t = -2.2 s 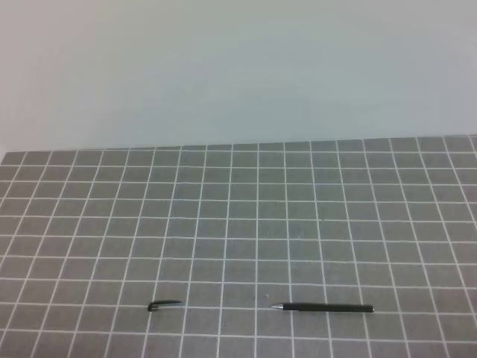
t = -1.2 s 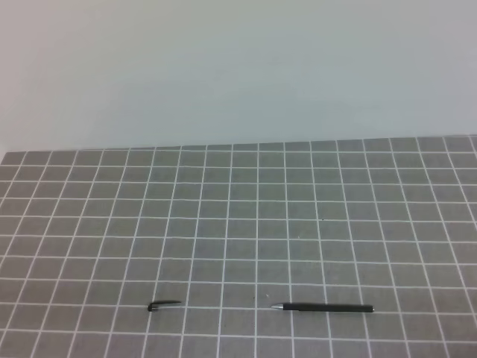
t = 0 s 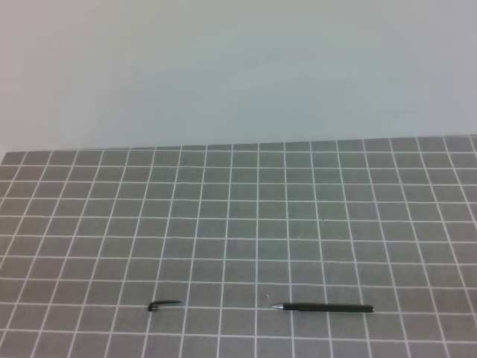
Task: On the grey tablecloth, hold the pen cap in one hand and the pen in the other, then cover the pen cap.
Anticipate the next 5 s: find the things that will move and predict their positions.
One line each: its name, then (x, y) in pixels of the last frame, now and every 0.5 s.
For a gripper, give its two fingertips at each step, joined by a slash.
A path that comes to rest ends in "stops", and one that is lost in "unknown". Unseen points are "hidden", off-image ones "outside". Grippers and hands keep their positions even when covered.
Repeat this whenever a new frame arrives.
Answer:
black pen: (323, 307) (323, 307) (323, 307) (323, 307) (323, 307) (323, 307) (323, 307) (323, 307) (325, 309) (331, 318) (335, 332)
clear pen cap with black clip: (164, 306) (164, 306) (164, 306) (164, 306) (164, 306) (164, 306) (164, 306) (164, 306) (165, 308) (169, 313) (171, 317)
right gripper: outside outside outside outside outside (432, 249)/(442, 264) (401, 289)/(411, 314) (375, 310)/(383, 341) (364, 307)/(371, 338) (367, 313)/(374, 337) (369, 322)/(371, 334)

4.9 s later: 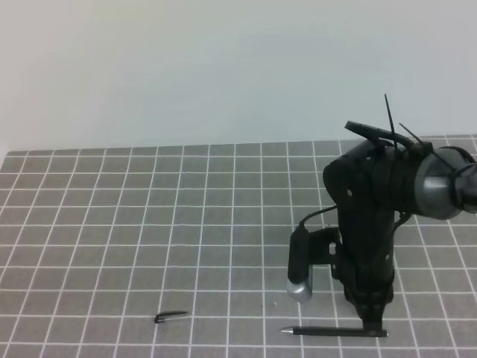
black pen: (335, 332) (335, 332) (335, 332) (337, 334) (347, 349) (355, 342) (356, 295) (358, 284) (346, 275) (338, 271) (334, 274)
left gripper: outside outside outside outside outside outside outside (48, 328)/(55, 337) (73, 332)/(80, 348) (88, 331)/(88, 352) (96, 331)/(86, 355)
right gripper: (370, 322)/(373, 333) (362, 322)/(363, 334) (358, 324)/(359, 341) (362, 330)/(366, 353) (375, 342)/(377, 357) (379, 342)/(381, 357) (385, 296)/(388, 315) (390, 284)/(394, 304) (378, 278)/(381, 298) (369, 276)/(371, 297) (365, 279)/(365, 299)

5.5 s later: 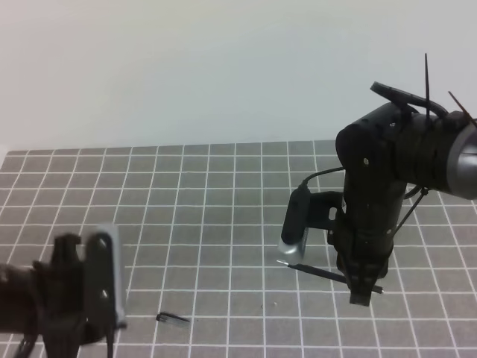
black pen: (331, 276) (339, 286) (344, 290) (341, 289) (336, 290) (334, 290) (337, 290) (342, 288) (316, 289) (277, 311) (280, 339)
clear pen cap with black clip: (172, 320) (172, 320) (172, 320) (172, 320) (171, 322) (175, 322) (172, 308) (165, 280) hidden (147, 271) (176, 263)
left gripper: (104, 330)/(83, 357) (142, 327)/(112, 357) (153, 321)/(149, 338) (161, 317)/(153, 339) (162, 319)/(157, 339) (166, 319)/(164, 334) (164, 305)/(162, 319) (150, 269)/(148, 284) (133, 248)/(131, 261) (138, 259)/(137, 272) (165, 248)/(164, 265)
right gripper: (361, 282)/(360, 301) (367, 290)/(367, 308) (371, 295)/(371, 311) (368, 294)/(367, 311) (363, 295)/(362, 312) (360, 295)/(358, 312) (363, 295)/(361, 312) (369, 293)/(367, 310) (352, 302)/(350, 317) (321, 331)/(319, 345) (320, 354)/(317, 357)

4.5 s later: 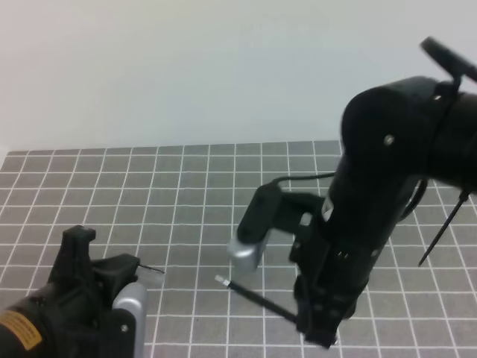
black pen: (277, 310) (280, 338) (274, 346) (267, 350) (267, 350) (268, 346) (270, 355) (279, 357) (269, 355) (271, 353) (271, 357)
clear pen cap with black clip: (145, 271) (174, 264) (168, 302) (166, 305) (185, 318) (186, 316) (186, 317) (184, 325) stops
left gripper: (136, 260)/(135, 273) (163, 249)/(162, 265) (158, 287)/(156, 302) (158, 291)/(155, 306) (177, 302)/(174, 319) (177, 300)/(174, 315) (177, 300)/(174, 315) (177, 307)/(174, 323) stops
right gripper: (321, 330)/(319, 345) (321, 352)/(318, 356) (317, 354)/(314, 357) (313, 354)/(310, 357) (313, 354)/(310, 357) (316, 354)/(313, 357) (317, 356)/(314, 357) (327, 356)/(324, 357) (317, 356)/(314, 357) (315, 356)/(312, 357) outside

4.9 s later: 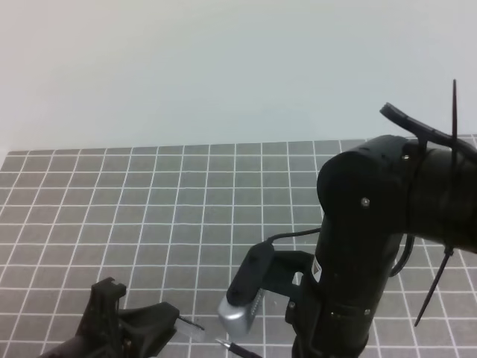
black pen: (271, 357) (267, 357) (263, 357) (260, 357) (248, 357) (242, 357) (239, 357) (238, 357) (238, 357) (239, 357) (245, 356)
clear pen cap with black clip: (184, 326) (184, 326) (184, 326) (184, 327) (182, 326) (182, 326) (200, 341) (204, 344) stops
left gripper: (176, 309)/(173, 324) (176, 309)/(173, 324) (176, 309)/(173, 324) (176, 309)/(173, 324) (175, 308)/(171, 324) (174, 307)/(170, 323) (190, 324)/(186, 340) (194, 328)/(191, 343) (195, 327)/(191, 343) (195, 328)/(191, 344) (197, 330)/(195, 344)

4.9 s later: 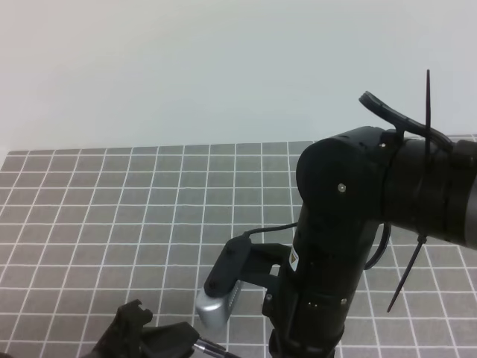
black pen: (241, 357) (264, 350) (304, 289) (329, 254) (329, 259) stops
clear pen cap with black clip: (205, 347) (215, 322) (271, 253) (307, 215) (314, 225) (317, 229) stops
left gripper: (196, 331)/(192, 347) (200, 323)/(203, 333) (156, 278)/(168, 338) (126, 259)/(145, 342) (116, 279)/(143, 348) (111, 287)/(153, 354) (118, 285)/(165, 351) (100, 263)/(139, 337) (61, 230)/(89, 319) (23, 197)/(40, 300) outside
right gripper: outside (304, 356)/(301, 357) (323, 302)/(328, 307) (333, 271)/(345, 277) (330, 273)/(345, 276) (326, 264)/(349, 264) (358, 181)/(400, 189) outside outside outside outside

